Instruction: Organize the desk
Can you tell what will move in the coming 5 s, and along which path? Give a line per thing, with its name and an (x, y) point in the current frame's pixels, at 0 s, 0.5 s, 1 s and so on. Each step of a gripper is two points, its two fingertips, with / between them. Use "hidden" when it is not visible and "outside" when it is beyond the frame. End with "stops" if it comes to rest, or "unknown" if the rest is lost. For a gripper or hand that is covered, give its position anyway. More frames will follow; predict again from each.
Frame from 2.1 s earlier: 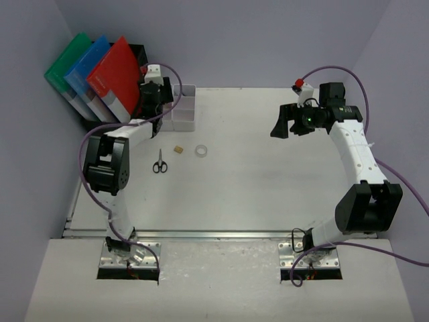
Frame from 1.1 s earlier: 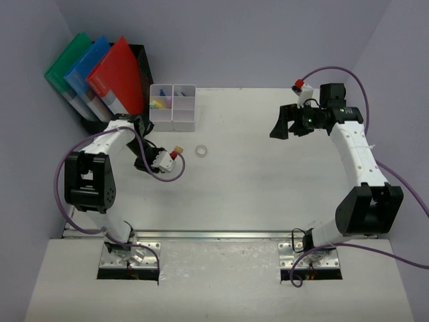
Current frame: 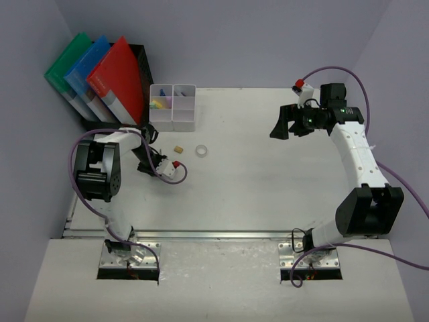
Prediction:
black-handled scissors: (160, 162) hidden hidden (194, 104) (187, 88) (182, 90) (180, 99) hidden hidden (181, 105) (181, 105)
robot's left gripper: (157, 173)/(155, 176) (159, 176)/(159, 176) (199, 134)/(199, 134) (198, 99)/(198, 99) (193, 91)/(193, 91) (186, 89)/(186, 89) (182, 93)/(187, 91) (187, 95)/(192, 97) (193, 143)/(205, 154) (199, 148)/(211, 159) (203, 147)/(212, 157)

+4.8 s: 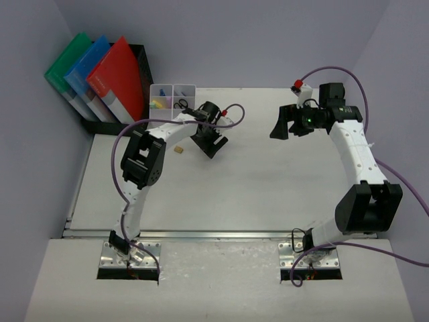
robot's left gripper: (203, 147)/(213, 157) (203, 147)/(212, 156) (208, 149)/(209, 151) (206, 146)/(213, 154) (209, 138)/(218, 146) (210, 146)/(220, 152) (208, 146)/(217, 150) (210, 146)/(218, 149) (211, 147)/(213, 149) (184, 122)/(185, 125) (172, 117)/(172, 120)

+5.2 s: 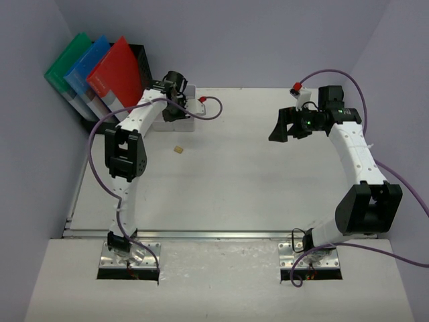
robot's left gripper: (172, 118)/(173, 120) (175, 112)/(176, 115) (179, 107)/(180, 115) (180, 109)/(184, 116) (176, 147)/(185, 148) (176, 146)/(188, 148) (179, 149)/(188, 151) (180, 151)/(185, 152) (175, 122)/(180, 123) (159, 115)/(164, 115) (157, 116)/(168, 117)

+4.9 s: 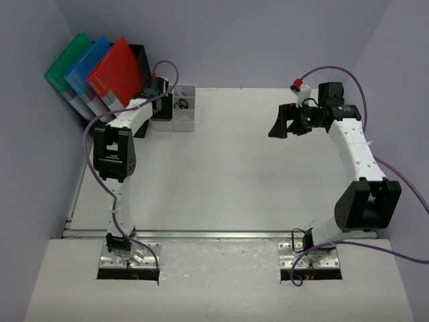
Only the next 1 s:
robot's left gripper: (157, 116)/(167, 117) (159, 106)/(173, 107) (149, 139)/(170, 144)
robot's right gripper: (270, 134)/(286, 130) (270, 132)/(287, 128) (276, 128)/(295, 125)

